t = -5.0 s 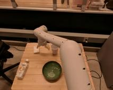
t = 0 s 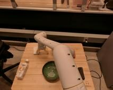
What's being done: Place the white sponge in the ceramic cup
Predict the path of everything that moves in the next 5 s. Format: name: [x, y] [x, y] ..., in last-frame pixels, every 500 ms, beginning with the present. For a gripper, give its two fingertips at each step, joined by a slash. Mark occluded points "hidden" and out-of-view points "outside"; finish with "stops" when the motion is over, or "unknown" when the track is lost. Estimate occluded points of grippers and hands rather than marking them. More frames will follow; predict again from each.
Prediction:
white sponge: [36, 50] [38, 50] [41, 50] [43, 49] [46, 49] [48, 49] [51, 48] [53, 48] [56, 47] [58, 47] [60, 47]
robot's right gripper: [47, 54]/[39, 54] [47, 54]/[40, 54] [44, 54]/[43, 54] [44, 53]/[43, 53] [45, 51]/[44, 51] [47, 49]/[46, 49] [50, 49]/[49, 49] [53, 49]/[52, 49] [57, 50]/[56, 49] [61, 50]/[60, 50] [64, 50]/[63, 50]

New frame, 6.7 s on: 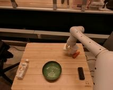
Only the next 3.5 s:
white sponge: [66, 47] [67, 44] [68, 41] [69, 43] [71, 42] [71, 42] [72, 42] [72, 42]
robot's right gripper: [69, 51]/[67, 50] [70, 47]/[69, 47] [71, 45]/[71, 44] [72, 47]/[71, 47] [74, 46]/[72, 45] [75, 47]/[72, 46] [76, 48]/[72, 46] [77, 49]/[71, 44]

